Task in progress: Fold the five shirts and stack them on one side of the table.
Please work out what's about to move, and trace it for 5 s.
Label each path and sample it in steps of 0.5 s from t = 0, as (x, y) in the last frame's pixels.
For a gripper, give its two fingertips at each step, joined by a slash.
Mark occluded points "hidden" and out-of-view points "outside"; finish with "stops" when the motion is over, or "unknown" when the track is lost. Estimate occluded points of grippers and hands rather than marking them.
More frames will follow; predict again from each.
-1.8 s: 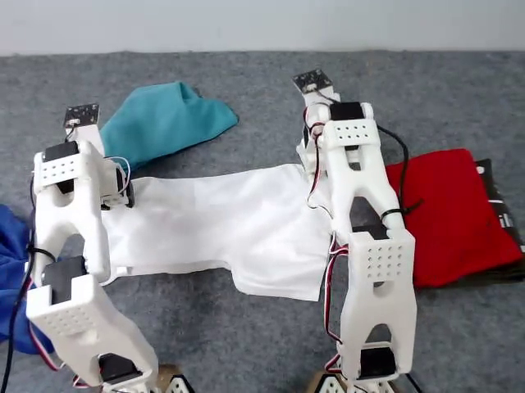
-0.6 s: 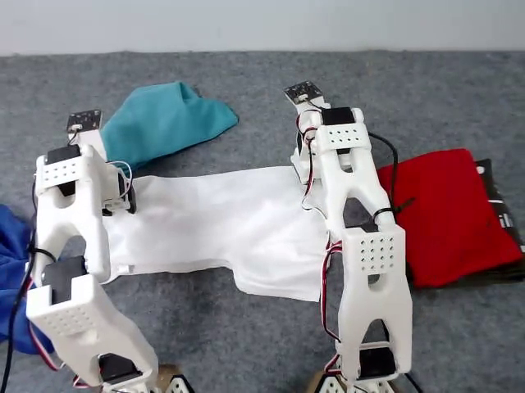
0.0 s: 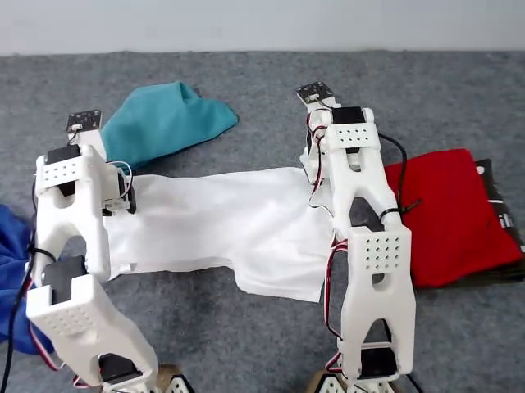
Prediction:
left gripper: (111, 196)/(103, 198) (72, 201)/(60, 204) (82, 227)/(71, 229) (91, 253)/(82, 254) (92, 261)/(83, 261) stops
right gripper: (315, 181)/(322, 179) (315, 170)/(323, 167) (313, 211)/(321, 207) (311, 252)/(319, 247) (283, 288)/(294, 276) (282, 298)/(294, 284) (287, 300)/(299, 286) (282, 299)/(292, 286) (283, 298)/(290, 288) (284, 294)/(289, 287) (286, 278)/(291, 271)

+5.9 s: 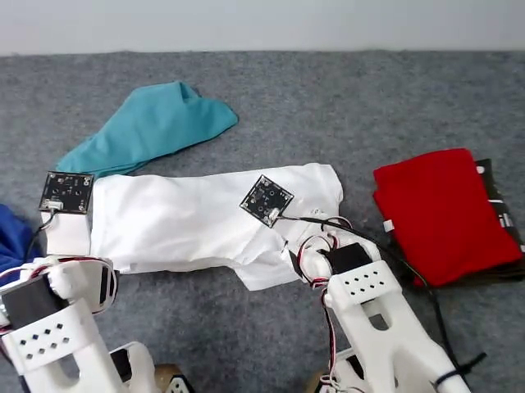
right gripper: (290, 248)/(294, 242) (284, 217)/(290, 212) (282, 216)/(289, 209) (291, 262)/(301, 253) (295, 274)/(306, 262) (307, 278)/(318, 267) (307, 277)/(318, 266) (304, 276)/(314, 267) (297, 268)/(306, 259) (295, 260)/(306, 249) (296, 271)/(307, 260)

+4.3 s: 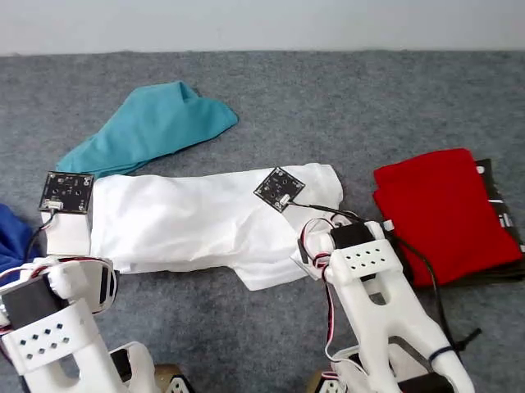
right gripper: (295, 253)/(305, 242) (295, 269)/(307, 258) (297, 273)/(307, 262) (296, 273)/(304, 265) (296, 264)/(305, 255) (297, 255)/(307, 243) (294, 263)/(306, 251) (302, 263)/(314, 251) (307, 270)/(318, 259) (305, 271)/(313, 263) (296, 270)/(302, 263)

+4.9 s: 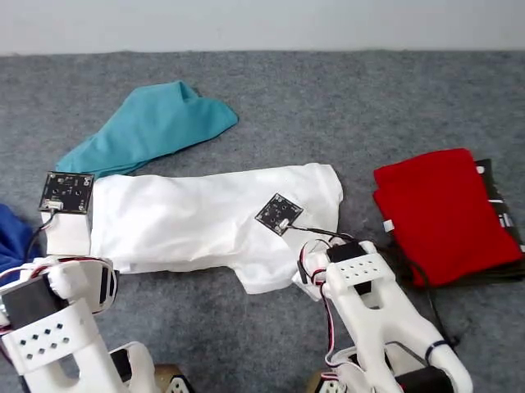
right gripper: (297, 274)/(303, 268) (294, 252)/(299, 246) (290, 229)/(296, 223) (281, 208)/(287, 202) (286, 209)/(292, 204) (298, 236)/(305, 231) (306, 240)/(315, 234) (297, 235)/(304, 229) (287, 231)/(294, 225) (279, 221)/(286, 216) (280, 193)/(287, 188)

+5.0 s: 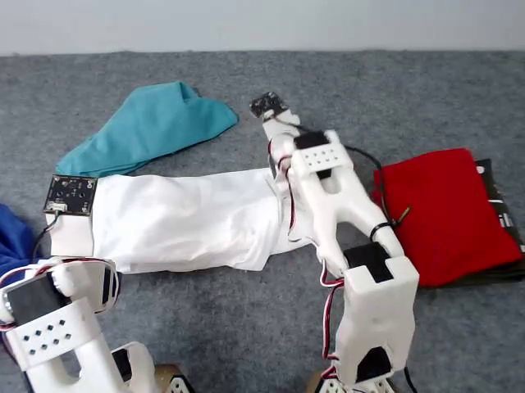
left gripper: (96, 264)/(87, 264) (96, 264)/(87, 264) (96, 264)/(87, 264) (96, 264)/(87, 264) (96, 264)/(87, 264) (96, 264)/(87, 264) (96, 264)/(87, 265) (97, 264)/(88, 265) (97, 264)/(88, 265) (99, 262)/(89, 263) (106, 254)/(93, 254)
right gripper: (280, 193)/(287, 188) (270, 232)/(281, 223) (234, 262)/(245, 250) (225, 238)/(233, 229) (219, 216)/(225, 209) (225, 208)/(231, 201) (224, 218)/(230, 212) (208, 229)/(214, 222) (201, 235)/(211, 225) (237, 212)/(249, 203) (321, 208)/(332, 205)

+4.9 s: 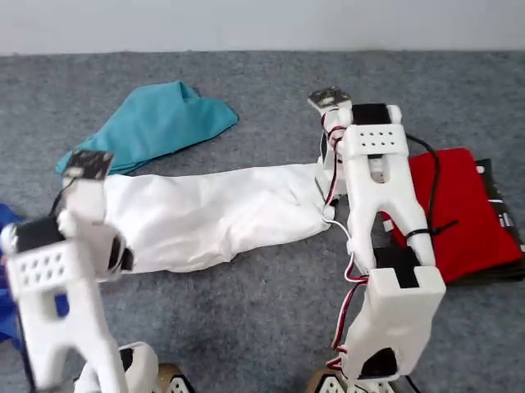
white shirt: (210, 215) (210, 216) (210, 216) (212, 217) (215, 218) (217, 218) (217, 218) (217, 218) (215, 218) (196, 219) (155, 219)
left gripper: (107, 255)/(95, 255) (102, 251)/(87, 251) (96, 246)/(78, 248) (101, 254)/(80, 255) (102, 254)/(81, 256) (107, 253)/(83, 255) (120, 238)/(89, 242) (128, 237)/(96, 241) (122, 241)/(100, 244) (90, 234)/(82, 237) (45, 222)/(38, 226)
right gripper: (324, 207)/(336, 204) (307, 213)/(317, 209) (290, 219)/(299, 214) (299, 233)/(307, 228) (314, 234)/(322, 230) (320, 226)/(328, 221) (325, 225)/(332, 219) stops

